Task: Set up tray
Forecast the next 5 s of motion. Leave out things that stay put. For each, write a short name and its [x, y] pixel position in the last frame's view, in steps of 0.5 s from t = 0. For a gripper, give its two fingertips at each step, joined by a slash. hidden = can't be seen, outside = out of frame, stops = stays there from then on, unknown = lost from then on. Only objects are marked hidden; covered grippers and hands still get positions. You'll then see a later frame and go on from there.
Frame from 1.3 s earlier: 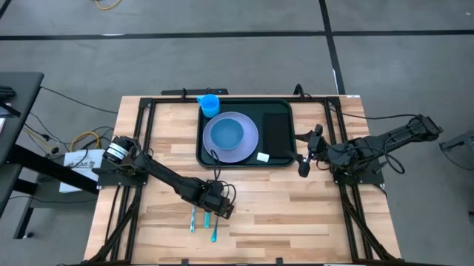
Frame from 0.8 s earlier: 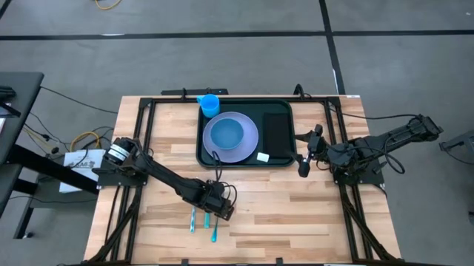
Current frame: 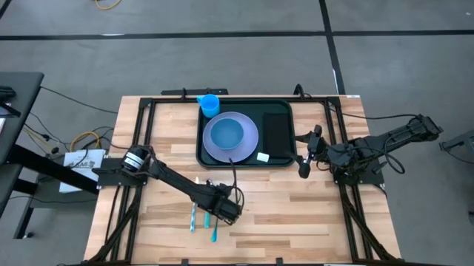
fork with teal handle: [216, 219] [220, 218] [224, 218] [228, 214] [238, 196] [247, 179] [253, 168] [253, 168] [253, 168] [255, 167] [262, 165]
robot's left gripper: [213, 210]/[218, 214] [215, 213]/[216, 213] [219, 215]/[220, 216] [236, 204]/[236, 205] [244, 169]/[244, 170] [252, 159]/[253, 159] [256, 160]/[256, 161] [257, 159]/[257, 160] [257, 159]/[257, 160] [257, 160]/[257, 160] [261, 172]/[264, 177]
robot's right gripper: [285, 152]/[290, 138] [285, 152]/[290, 138] [285, 152]/[290, 138] [288, 150]/[293, 137] [288, 158]/[291, 144] [279, 160]/[282, 146] [269, 155]/[274, 140] [263, 150]/[267, 137] [263, 145]/[264, 141] [262, 147]/[262, 147] [262, 148]/[262, 148]

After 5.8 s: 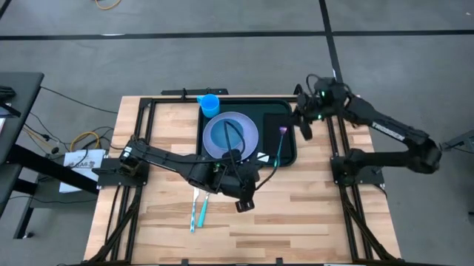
fork with teal handle: [280, 146] [277, 136] [281, 133] [280, 133] stops
robot's left gripper: [252, 175]/[254, 183] [253, 173]/[254, 181] [236, 148]/[237, 156] [212, 137]/[215, 144] [207, 152]/[208, 158] [211, 160]/[211, 167] stops
robot's right gripper: [281, 123]/[281, 123] [275, 112]/[275, 112] [279, 109]/[279, 109] [276, 111]/[276, 111] [275, 111]/[275, 111] stops

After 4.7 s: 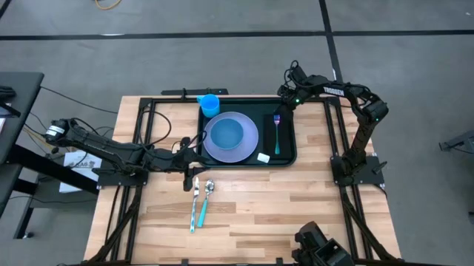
robot's right gripper: [274, 114]/[274, 113] [274, 114]/[274, 113] [273, 114]/[274, 113] [274, 113]/[274, 112] [274, 113]/[274, 112] [274, 113]/[274, 112] [274, 114]/[274, 111] [274, 114]/[275, 111] [274, 113]/[275, 110] [271, 123]/[271, 119] [266, 140]/[265, 135]

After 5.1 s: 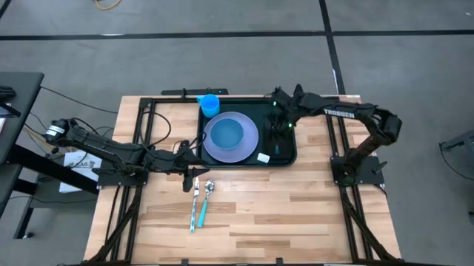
spoon with turquoise handle: [205, 203] [205, 203] [205, 203] [205, 203] [205, 203] [205, 203] [206, 204] [206, 204] [206, 204] [210, 203] [213, 194]
robot's left gripper: [209, 164]/[210, 170] [207, 166]/[208, 171] [209, 174]/[212, 177] [204, 189]/[209, 192] [204, 200]/[209, 204] [203, 199]/[208, 203] [204, 202]/[209, 205] [205, 203]/[210, 207] [207, 204]/[208, 205] [211, 204]/[211, 205] [214, 186]/[215, 187]
robot's right gripper: [267, 147]/[265, 143] [273, 184]/[270, 180] [289, 197]/[287, 193] [270, 188]/[269, 183] [269, 192]/[268, 186] [270, 195]/[269, 189] [270, 194]/[269, 188] [270, 194]/[269, 188] [268, 195]/[267, 189] [264, 192]/[264, 186] [252, 186]/[252, 180]

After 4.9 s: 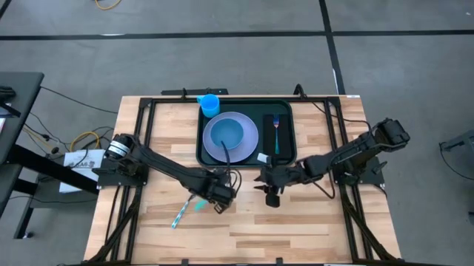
robot's left gripper: [213, 192]/[214, 193] [215, 174]/[215, 175] stops
robot's right gripper: [255, 187]/[255, 182] [244, 173]/[245, 168] [236, 166]/[236, 160] [233, 160]/[234, 155] [232, 163]/[233, 158] [232, 160]/[232, 159] [233, 162]/[233, 161] [234, 167]/[234, 164] stops

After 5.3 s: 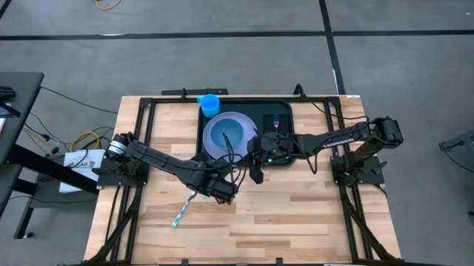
spoon with turquoise handle: [223, 182] [234, 176] [258, 153] [265, 141] [269, 134] [267, 134] [266, 135] [265, 140] stops
robot's left gripper: [216, 174]/[217, 175] [217, 174]/[217, 174] [217, 166]/[217, 166] [219, 160]/[220, 161] [219, 160]/[220, 161] [219, 160]/[220, 161] [220, 157]/[220, 157] [220, 155]/[220, 155] [215, 140]/[215, 140] [206, 149]/[207, 150] [208, 151]/[208, 151]
robot's right gripper: [237, 164]/[237, 164] [243, 159]/[243, 159] [259, 138]/[259, 138] [270, 125]/[270, 125] [274, 117]/[274, 117] [272, 114]/[272, 114] [269, 106]/[269, 106] [274, 109]/[274, 109] [276, 115]/[276, 115] [283, 124]/[283, 124] [284, 134]/[284, 134]

